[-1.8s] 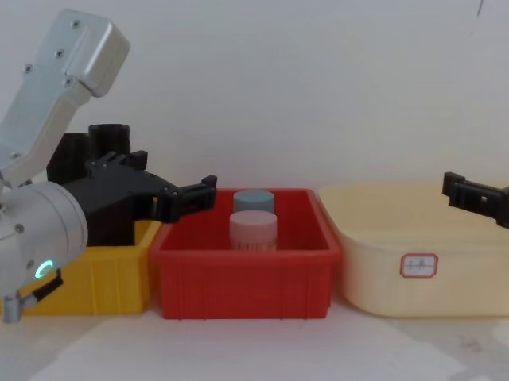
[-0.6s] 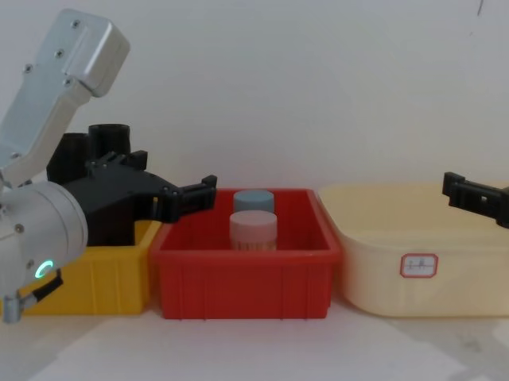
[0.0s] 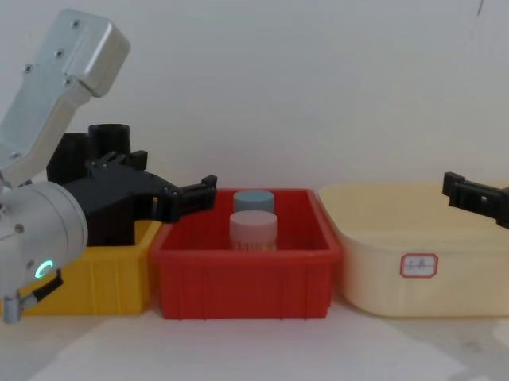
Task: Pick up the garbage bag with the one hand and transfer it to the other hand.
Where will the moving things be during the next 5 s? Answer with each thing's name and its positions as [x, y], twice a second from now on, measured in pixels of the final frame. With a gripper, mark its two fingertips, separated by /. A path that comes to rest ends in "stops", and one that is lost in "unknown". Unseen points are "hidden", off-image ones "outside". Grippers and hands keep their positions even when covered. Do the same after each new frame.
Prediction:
left gripper: [212, 192]/[142, 164] [212, 192]/[142, 164] [213, 191]/[142, 162] [204, 171]/[132, 144] [161, 151]/[86, 128] [97, 152]/[24, 133] [57, 166]/[0, 148] [36, 182]/[0, 164] [14, 198]/[0, 181] [68, 205]/[0, 190] [89, 208]/[18, 191]

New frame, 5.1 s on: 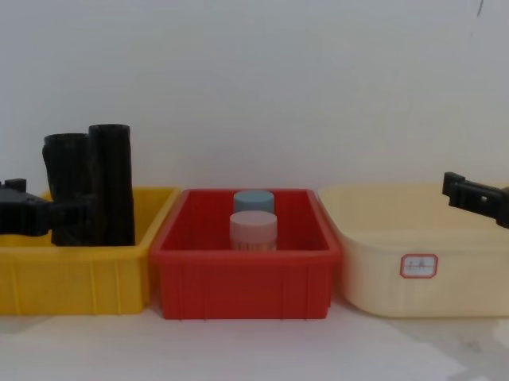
left gripper: [94, 209]/[21, 191] [63, 206]/[0, 193] [71, 207]/[10, 196] [81, 208]/[29, 198] [87, 206]/[37, 197] [97, 208]/[52, 199] [101, 209]/[62, 201] [102, 210]/[73, 203] [99, 210]/[79, 204] stops
right gripper: [447, 186]/[507, 168] [447, 186]/[507, 168] [447, 186]/[507, 168] [447, 186]/[507, 168] [447, 186]/[507, 168] [447, 186]/[507, 168] [447, 186]/[507, 168] [447, 186]/[507, 168] [446, 185]/[507, 168] [401, 177]/[470, 161] [312, 161]/[378, 148]

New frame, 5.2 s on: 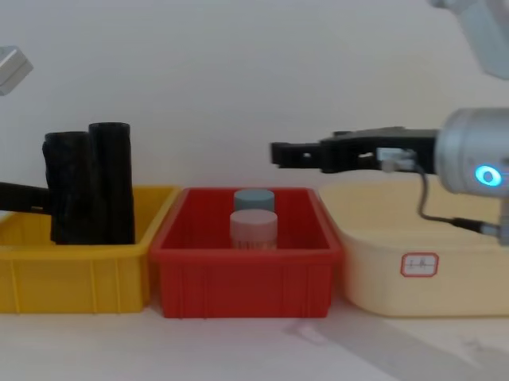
pink-lidded toothpick jar: [254, 248] [254, 248] [254, 248] [254, 248] [255, 248] [257, 248] [257, 248] [264, 220] [294, 152] [364, 94] [448, 94]
right gripper: [274, 154]/[336, 142] [231, 184]/[274, 174] [221, 220]/[259, 207] [228, 233]/[263, 219] [229, 241]/[262, 228] [232, 242]/[256, 231] [234, 242]/[254, 233] [241, 213]/[261, 205] [271, 144]/[292, 139] [340, 84]/[363, 82] [425, 85]/[449, 84]

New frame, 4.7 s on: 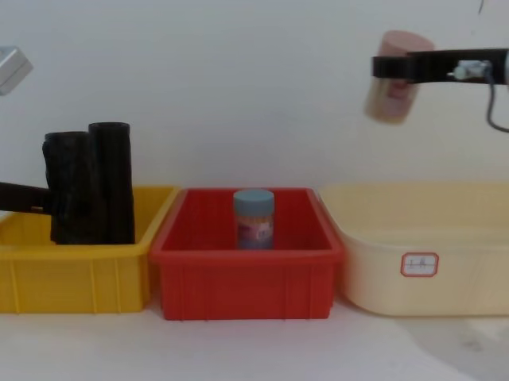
black garbage bag roll: [76, 198] [76, 198] [76, 198] [76, 198] [76, 198] [93, 183] [119, 153] [142, 114] [166, 74] [197, 62] [233, 69]
pink-lidded toothpick jar: [398, 77] [481, 106] [502, 160] [507, 209] hidden hidden hidden hidden hidden hidden hidden
left gripper: [99, 210]/[80, 204] [99, 210]/[80, 204] [99, 210]/[80, 204] [99, 210]/[80, 204] [99, 210]/[80, 204] [118, 190]/[100, 185] [146, 154]/[129, 151] [169, 114]/[154, 112] [191, 75]/[178, 74] [223, 63]/[211, 63] [260, 69]/[249, 69]
right gripper: [375, 67]/[398, 66] [458, 97]/[484, 96] [484, 143]/[505, 139] [491, 185]/[507, 178] [487, 194]/[507, 185] [488, 197]/[507, 187] [482, 186]/[507, 176] [468, 156]/[500, 148] [455, 126]/[494, 119] [426, 96]/[469, 90] [387, 66]/[432, 60]

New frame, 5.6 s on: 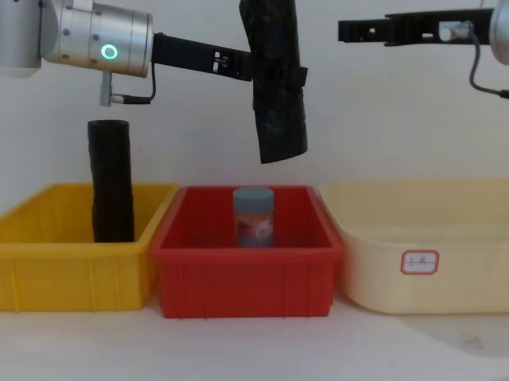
black garbage bag roll: [277, 76] [273, 79] [270, 81] [264, 83] [258, 85] [254, 85] stops
left gripper: [305, 77]/[295, 77] [302, 81]/[293, 81] [299, 85]/[290, 84] [294, 87]/[285, 86] [289, 88]/[280, 87] [285, 88]/[276, 87] stops
right gripper: [340, 31]/[387, 24] [313, 17]/[357, 13] [285, 3]/[327, 2] [263, 0]/[302, 0] [242, 4]/[278, 5] [228, 10]/[259, 11] [218, 15]/[243, 16] [209, 23]/[232, 24] [203, 30]/[225, 30] [201, 31]/[220, 30] [199, 31]/[215, 31]

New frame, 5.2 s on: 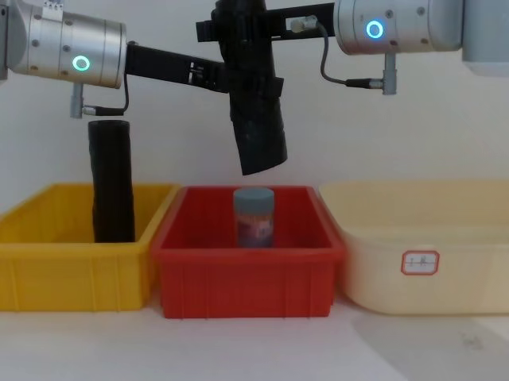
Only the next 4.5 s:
black garbage bag roll: [252, 85] [252, 85] [252, 85] [253, 85] [254, 85] [264, 85] [297, 90] [327, 130] [357, 169] [369, 198]
left gripper: [281, 88]/[273, 87] [281, 88]/[273, 87] [281, 88]/[273, 87] [283, 88]/[271, 87] [287, 89]/[267, 85] [289, 90]/[262, 82] stops
right gripper: [199, 32]/[213, 31] [199, 32]/[211, 31] [199, 32]/[211, 31] [198, 31]/[210, 31] [199, 32]/[211, 31] [209, 35]/[221, 33] [245, 38]/[259, 35] [285, 37]/[303, 33] [324, 36]/[347, 30] [347, 35]/[376, 26]

